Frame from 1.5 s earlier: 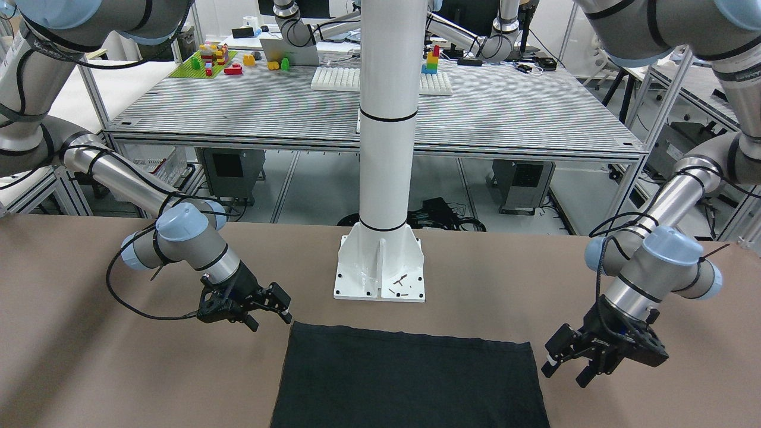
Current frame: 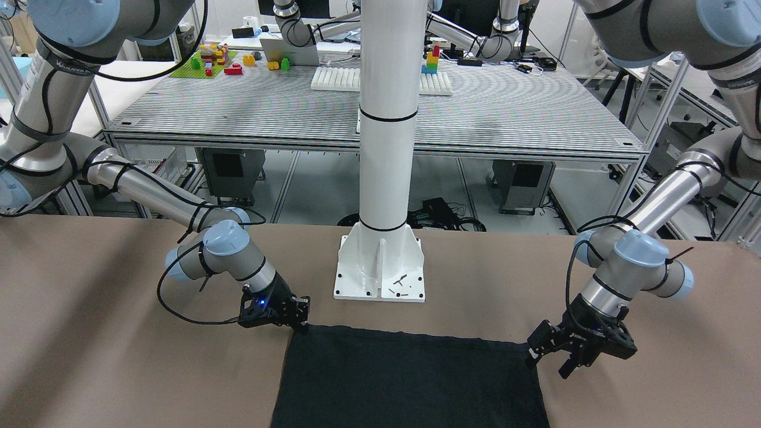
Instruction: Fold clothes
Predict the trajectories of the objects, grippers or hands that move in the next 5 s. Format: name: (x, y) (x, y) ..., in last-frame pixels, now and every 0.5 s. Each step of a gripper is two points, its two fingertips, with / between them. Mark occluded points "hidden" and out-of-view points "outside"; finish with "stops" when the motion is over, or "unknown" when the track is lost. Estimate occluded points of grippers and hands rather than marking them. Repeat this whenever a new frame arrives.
black t-shirt: (409, 383) (408, 382) (408, 382) (408, 382) (408, 382) (407, 382) (407, 382) (405, 381) (390, 369) (375, 357) (360, 346)
left gripper: (306, 327)/(300, 327) (307, 320)/(301, 321) (308, 314)/(303, 315) (308, 312)/(303, 314) (308, 311)/(303, 314) (308, 313)/(303, 315) (307, 316)/(302, 317) (305, 314)/(300, 315) (286, 292)/(282, 294) (267, 269)/(264, 272) (249, 247)/(246, 251)
right gripper: (529, 361)/(562, 376) (530, 351)/(562, 365) (530, 342)/(561, 355) (518, 338)/(549, 350) (512, 339)/(543, 348) (515, 343)/(536, 348) (517, 346)/(522, 348) (515, 342)/(520, 344) (502, 313)/(506, 316) (489, 284)/(493, 287) (477, 254)/(479, 258)

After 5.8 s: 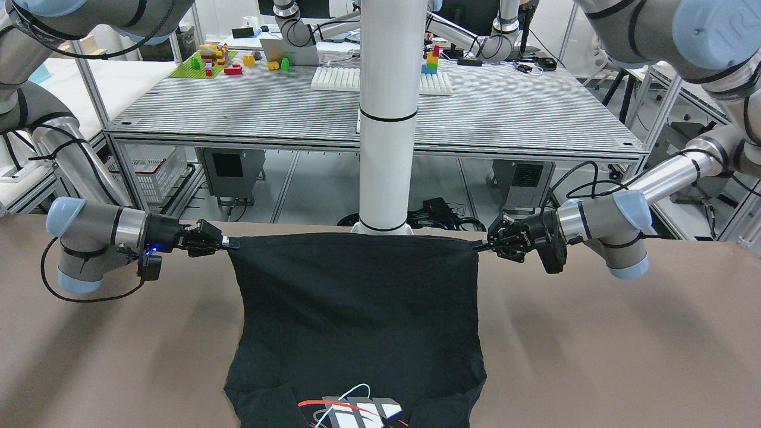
black t-shirt: (358, 333) (358, 338) (358, 344) (356, 365) (355, 388) (356, 399) stops
left gripper: (234, 244)/(233, 247) (218, 256)/(216, 260) (201, 268)/(199, 273) (192, 312)/(189, 318) (185, 362)/(181, 367) (175, 407)/(170, 410) (178, 427)/(168, 427) (194, 427)/(175, 427) outside outside outside
right gripper: (476, 245)/(477, 248) (492, 258)/(493, 262) (508, 272)/(510, 276) (513, 312)/(516, 317) (517, 357)/(521, 362) (521, 400)/(526, 405) (525, 422)/(531, 426) (530, 427)/(537, 427) outside outside outside

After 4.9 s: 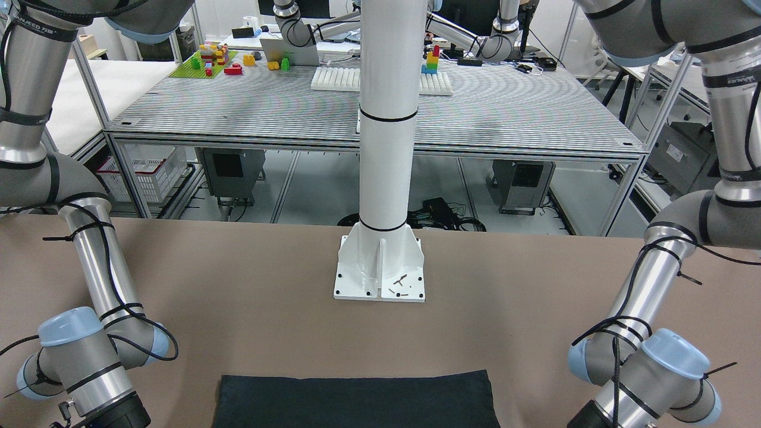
left gripper: outside outside outside outside (164, 427)/(133, 427) (187, 417)/(160, 419) (220, 401)/(197, 407) (241, 388)/(223, 397) (240, 386)/(229, 395) (235, 385)/(229, 389) (262, 348)/(257, 352)

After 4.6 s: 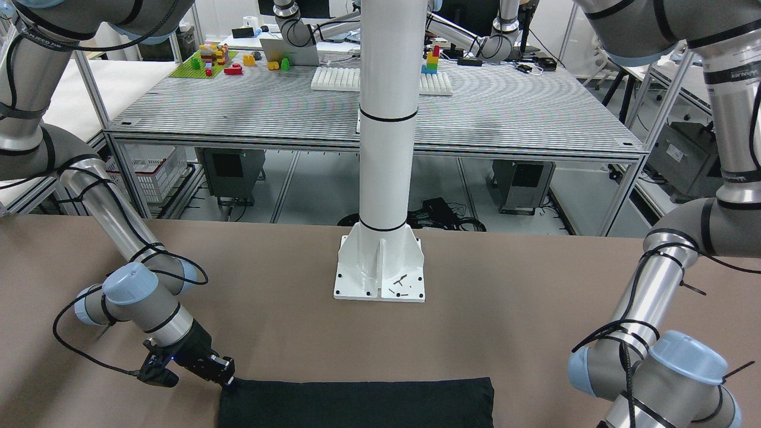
black t-shirt: (357, 405) (345, 392) (336, 380) (343, 379) (351, 378) stops
left gripper: (233, 383)/(228, 386) (273, 334)/(269, 338) (309, 291)/(305, 294) (310, 295)/(296, 303) (311, 300)/(287, 311) (294, 316)/(263, 328) (257, 344)/(226, 355) (239, 366)/(202, 375) (227, 380)/(187, 387) stops
right gripper: outside outside outside outside outside outside (516, 427)/(554, 427) (507, 426)/(544, 427) (505, 422)/(542, 427) (514, 416)/(549, 426) (511, 413)/(546, 426)

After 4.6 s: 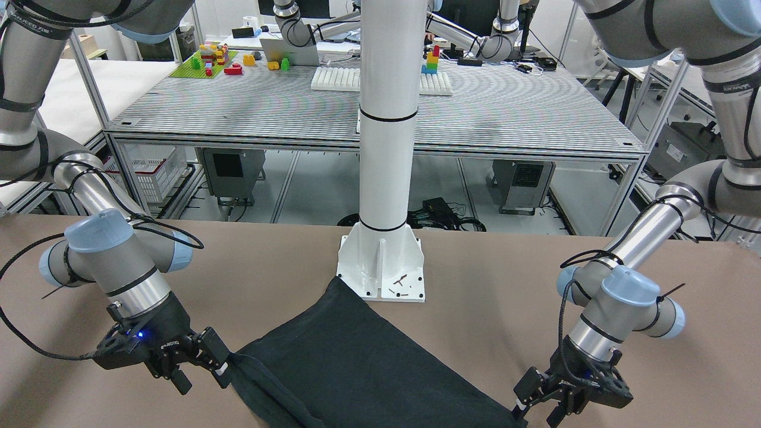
left gripper: (226, 384)/(187, 391) (226, 383)/(187, 391) (227, 383)/(188, 390) (227, 383)/(187, 390) (226, 384)/(186, 391) (226, 383)/(186, 390) (226, 382)/(187, 388) (224, 382)/(184, 388) (221, 383)/(181, 389) (241, 378)/(197, 387) (262, 372)/(216, 386)
right gripper: (516, 414)/(552, 426) (509, 413)/(543, 426) (502, 413)/(535, 427) (502, 416)/(523, 425) (503, 420)/(509, 423) outside outside outside outside outside outside

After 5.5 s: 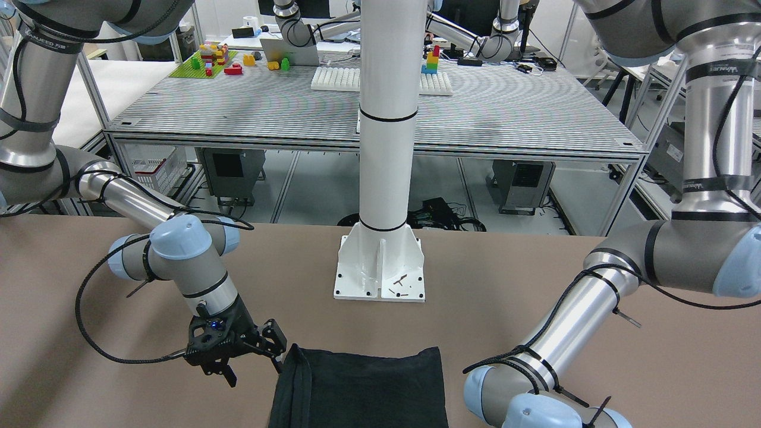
black t-shirt: (359, 391) (359, 391) (359, 391) (359, 391) (359, 391) (359, 391) (357, 391) (354, 390) (348, 389) stops
left gripper: (283, 367)/(233, 384) (295, 363)/(248, 377) (306, 358)/(264, 370) (315, 355)/(278, 364) (309, 358)/(285, 363) (302, 361)/(292, 363) (289, 368)/(283, 369) (274, 377)/(268, 378) (267, 365)/(261, 366) (265, 359)/(255, 360) (274, 394)/(244, 395)

